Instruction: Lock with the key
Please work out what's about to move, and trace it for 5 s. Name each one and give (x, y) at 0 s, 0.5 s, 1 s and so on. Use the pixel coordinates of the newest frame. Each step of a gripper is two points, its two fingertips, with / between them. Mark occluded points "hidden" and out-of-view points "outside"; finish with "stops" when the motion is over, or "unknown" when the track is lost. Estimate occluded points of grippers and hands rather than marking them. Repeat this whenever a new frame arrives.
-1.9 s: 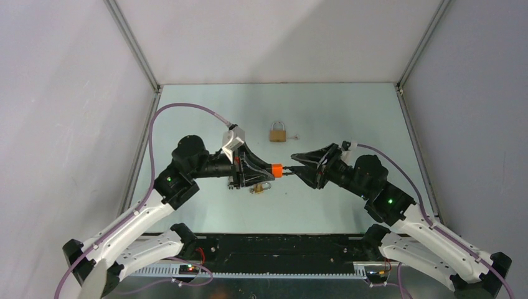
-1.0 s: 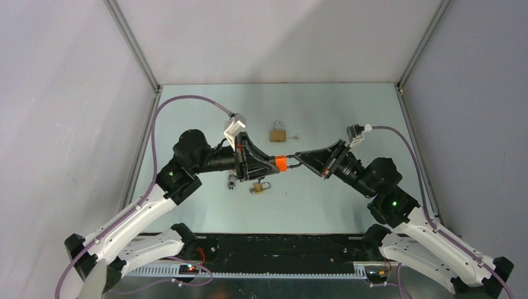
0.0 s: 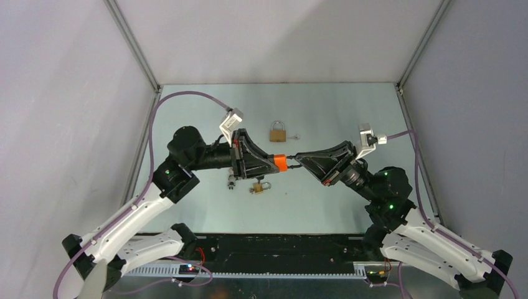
orange and black padlock: (282, 163) (280, 160) (279, 166) (280, 173) (280, 174) (281, 175) (281, 169) (281, 167) (280, 167) (279, 171) (279, 174)
black-headed keys: (262, 173) (261, 172) (267, 181) (267, 187) (266, 186) (265, 186) (265, 181) (263, 177) (264, 179) (263, 181) (262, 185)
robot's left gripper: (281, 164)/(281, 167) (281, 163)/(281, 166) (281, 171)/(282, 174) (279, 177)/(280, 181) (280, 176)/(281, 179) (279, 179)/(281, 183) (277, 171)/(279, 174) (277, 170)/(279, 173) (277, 170)/(279, 174) (277, 174)/(278, 178) (276, 177)/(277, 181)
robot's right gripper: (293, 156)/(293, 156) (289, 152)/(289, 152) (281, 152)/(281, 152) (281, 161)/(281, 161) (283, 173)/(285, 170) (285, 180)/(287, 176) (288, 186)/(290, 180) (291, 177)/(298, 170) (290, 168)/(298, 166) (291, 176)/(296, 166) (291, 179)/(292, 171)

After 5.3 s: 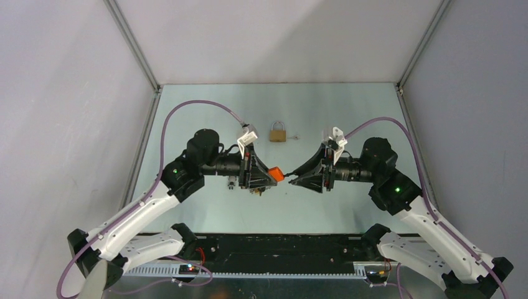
orange and black padlock: (279, 174) (278, 173) (280, 165) (279, 159) (277, 156) (277, 158) (278, 167) (277, 173) (274, 175) (271, 174) (265, 168)
black-headed keys: (262, 186) (260, 185) (263, 172) hidden hidden hidden hidden hidden hidden hidden hidden
robot's left gripper: (276, 177)/(277, 181) (272, 169)/(277, 186) (262, 155)/(271, 177) (274, 152)/(280, 171) (275, 152)/(278, 164) (278, 155)/(278, 160) (278, 164)/(278, 168) (277, 170)/(277, 175) (277, 173)/(276, 178) (276, 173)/(276, 178) (271, 165)/(272, 171)
robot's right gripper: (292, 180)/(293, 173) (290, 173)/(290, 173) (291, 159)/(291, 159) (290, 153)/(290, 153) (289, 152)/(289, 152) (289, 152)/(289, 152) (297, 165)/(301, 155) (293, 177)/(293, 169) (286, 175)/(286, 175) (278, 174)/(278, 174) (275, 164)/(275, 164)

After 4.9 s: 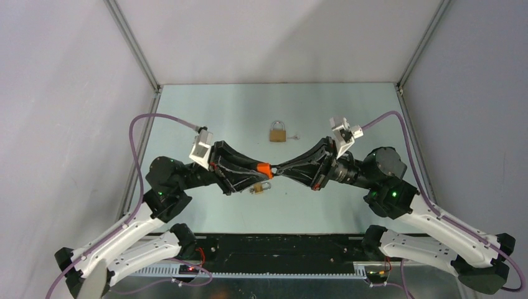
orange and black padlock: (266, 170) (264, 153) (263, 145) (266, 144) (285, 148) (285, 154) (285, 160) (298, 157) (317, 152) (330, 149) (327, 156)
black-headed keys: hidden (246, 165) (246, 164) (249, 164) (270, 160) (271, 168) (271, 176) (282, 171) (296, 161) (309, 153) (313, 154)
robot's left gripper: (271, 168)/(271, 174) (269, 149)/(270, 151) (265, 143)/(266, 144) (268, 140)/(269, 144) (257, 139)/(266, 153) (278, 163)/(281, 173) (280, 172)/(280, 172) (277, 177)/(277, 177) (296, 153)/(296, 153) (319, 146)/(319, 146) (321, 146)/(323, 144)
robot's right gripper: (274, 168)/(274, 168) (283, 155)/(287, 145) (274, 137)/(277, 133) (273, 133)/(273, 133) (292, 138)/(292, 138) (288, 150)/(288, 150) (290, 148)/(290, 148) (311, 134)/(311, 134) (328, 126)/(328, 126) (334, 145)/(334, 145) (330, 156)/(330, 156)

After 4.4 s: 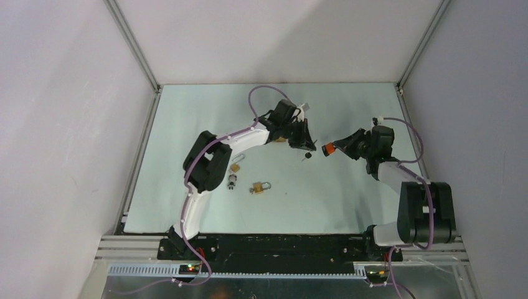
orange and black padlock: (331, 149) (327, 155) (324, 162) hidden hidden (324, 163) hidden hidden hidden hidden hidden
robot's left gripper: (315, 149)/(315, 149) (321, 145)/(323, 143) (316, 151)/(324, 145) (287, 138)/(301, 131) (228, 145)/(250, 137) (202, 156)/(224, 147) (192, 156)/(215, 147) (190, 159)/(213, 149) (184, 162)/(207, 152) (173, 163)/(196, 152) (171, 164)/(194, 154)
robot's right gripper: (335, 143)/(335, 143) (331, 156)/(331, 156) (328, 155)/(332, 160) (326, 148)/(341, 157) (281, 161)/(296, 169) (256, 174)/(268, 186) (254, 181)/(263, 192) (258, 185)/(262, 190) (254, 182)/(262, 192) (252, 185)/(260, 193) (255, 186)/(259, 191)

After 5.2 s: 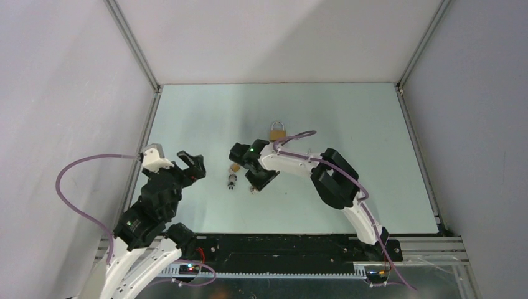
medium brass padlock with key: (259, 185) (268, 164) (267, 159) (262, 162) (258, 161) (255, 158) (263, 165) (271, 174) (269, 178) stops
robot's left gripper: (178, 165)/(201, 155) (211, 166)/(232, 163) (238, 160)/(254, 164) (246, 161)/(258, 163) (250, 160)/(257, 160) (252, 159)/(252, 159) (264, 165)/(264, 166) (269, 174)/(269, 174) (266, 179)/(266, 179) stops
robot's right gripper: (256, 183)/(260, 188) (263, 160)/(268, 166) (262, 157)/(266, 164) (256, 159)/(260, 166) (251, 159)/(256, 166) (252, 151)/(265, 168) (280, 151)/(290, 152) (281, 178)/(284, 166) (281, 173)/(281, 173) (279, 175)/(279, 175) (276, 187)/(277, 178)

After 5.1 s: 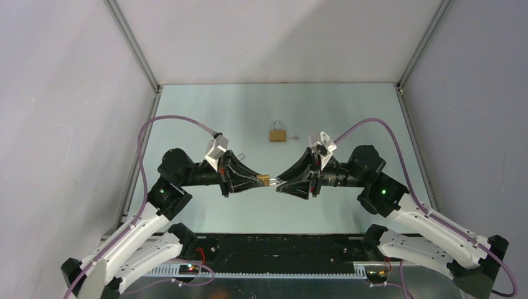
medium brass padlock with key: (266, 180) (265, 183) (264, 184) (264, 185) (263, 185) (268, 188) (275, 168) (274, 157) (273, 147) (275, 140) (278, 142)
robot's left gripper: (265, 181)/(265, 181) (263, 183)/(263, 183) (262, 187)/(262, 188) (262, 187)/(262, 187) (263, 186)/(263, 186) (269, 189)/(269, 189) (273, 169)/(273, 170) (269, 147)/(269, 148) (270, 142)/(270, 142) (270, 143)/(271, 143) (268, 152)/(272, 160)
robot's right gripper: (276, 187)/(276, 178) (277, 187)/(277, 179) (278, 190)/(278, 182) (274, 188)/(274, 188) (270, 188)/(270, 188) (272, 191)/(272, 191) (282, 170)/(284, 165) (282, 146)/(288, 141) (278, 135)/(281, 134) (276, 133)/(276, 133) (284, 131)/(284, 131)

